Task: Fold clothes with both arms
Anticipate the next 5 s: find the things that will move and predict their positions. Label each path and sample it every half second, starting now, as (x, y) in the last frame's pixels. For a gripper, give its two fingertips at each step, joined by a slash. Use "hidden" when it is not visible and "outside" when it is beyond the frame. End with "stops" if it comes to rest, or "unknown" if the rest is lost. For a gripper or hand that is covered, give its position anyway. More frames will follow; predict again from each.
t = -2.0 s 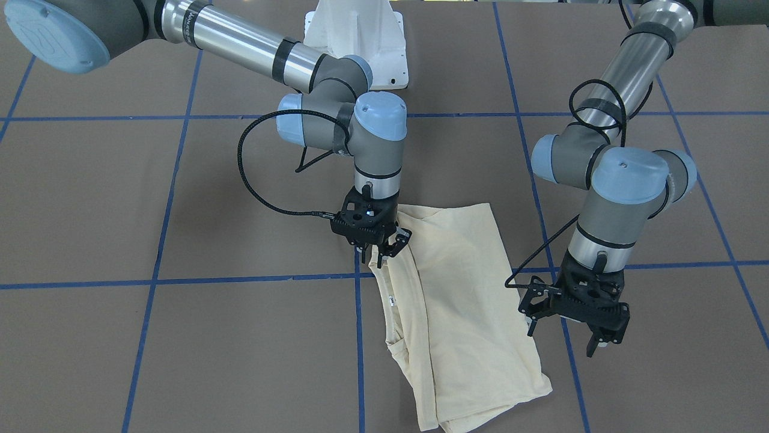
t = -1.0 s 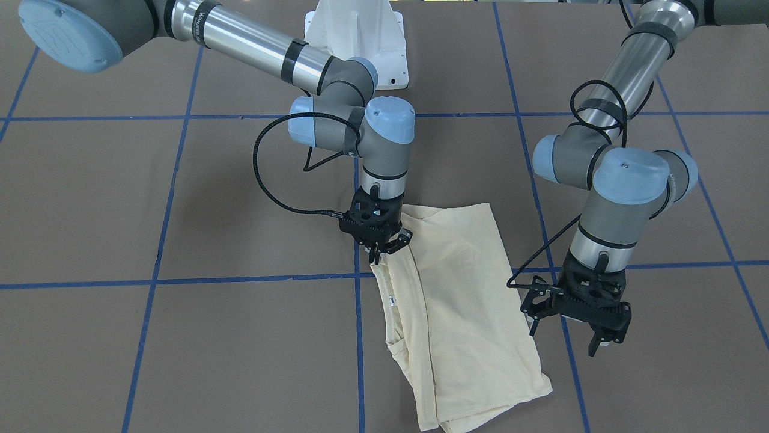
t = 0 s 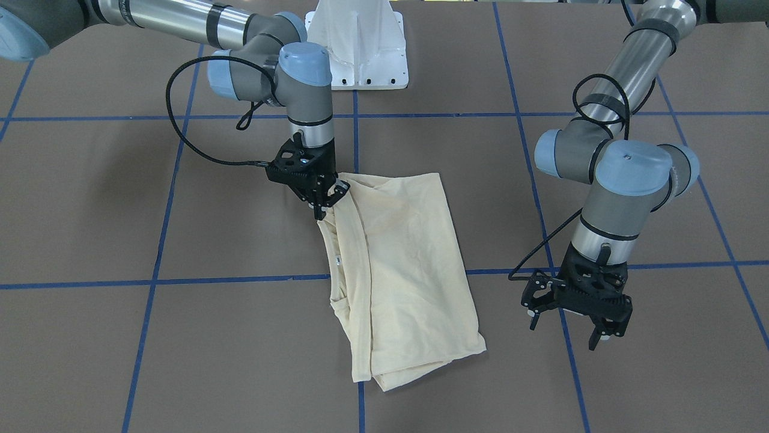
cream folded shirt: (400, 273) (383, 260) (383, 260) (383, 261) (383, 261) (383, 261) (383, 261) (382, 261) (376, 260) stops
robot's left gripper: (588, 347)/(534, 328) (589, 341)/(535, 322) (586, 340)/(533, 321) (586, 339)/(532, 320) (585, 339)/(532, 320) (585, 339)/(532, 320) (585, 339)/(532, 320) (584, 339)/(531, 320) (583, 339)/(530, 320) (564, 318)/(513, 300) (478, 219)/(438, 205)
robot's right gripper: (323, 220)/(322, 219) (314, 197)/(313, 197) (318, 198)/(303, 196) (347, 218)/(305, 209) (352, 228)/(311, 217) (357, 228)/(318, 217) (350, 224)/(311, 217) (323, 224)/(283, 220) (254, 219)/(210, 216) (282, 205)/(235, 204) (309, 192)/(266, 192)

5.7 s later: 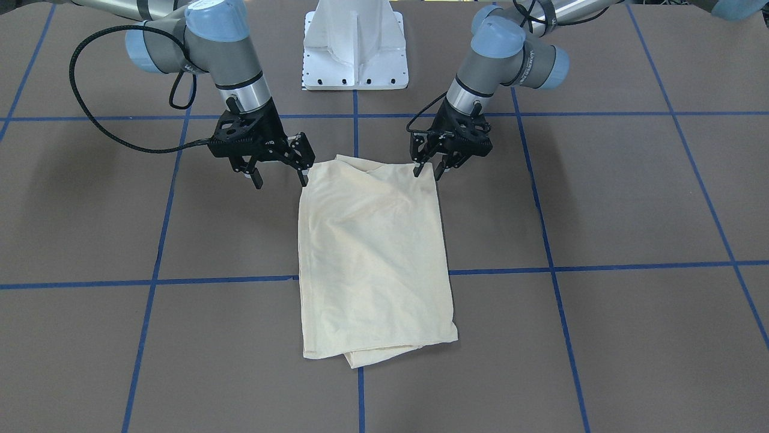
cream folded shirt: (374, 260) (374, 260) (374, 260) (374, 260) (374, 260) (374, 260) (374, 260) (374, 260) (374, 260) (375, 260) (365, 211)
robot's left gripper: (437, 179)/(414, 175) (435, 176)/(417, 173) (433, 172)/(417, 170) (424, 170)/(423, 170) (424, 170)/(423, 170) (422, 169)/(421, 169) (422, 169)/(422, 168) (423, 168)/(422, 168) (422, 168)/(422, 167) (421, 166)/(420, 166) (420, 138)/(419, 138)
robot's right gripper: (305, 186)/(263, 188) (304, 186)/(262, 188) (304, 186)/(263, 189) (310, 184)/(270, 184) (330, 171)/(296, 162) (337, 170)/(309, 158) (346, 177)/(321, 166) (345, 177)/(324, 167) (340, 175)/(332, 171) (341, 174)/(339, 173) (331, 141)/(328, 140)

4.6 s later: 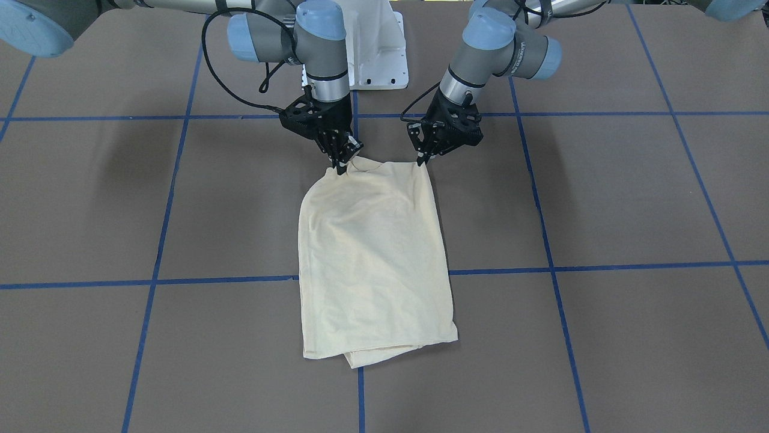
cream folded shirt: (375, 260) (363, 199) (357, 177) (356, 180) (356, 190) (357, 205) (357, 208) stops
robot's left gripper: (420, 164)/(419, 164) (419, 122)/(418, 122) (411, 71)/(410, 70) (409, 116)/(408, 116) (425, 173)/(424, 173) (425, 197)/(424, 197) (427, 212)/(426, 212) (454, 224)/(423, 216) (488, 232)/(443, 217) (597, 225)/(544, 204) outside/(751, 183)
robot's right gripper: (341, 173)/(339, 171) (329, 123)/(326, 122) (316, 75)/(314, 74) (319, 128)/(317, 127) (321, 174)/(319, 173) (329, 198)/(326, 197) (329, 219)/(325, 218) (357, 230)/(326, 218) (368, 216)/(326, 203) (259, 194)/(204, 185) (34, 183)/outside

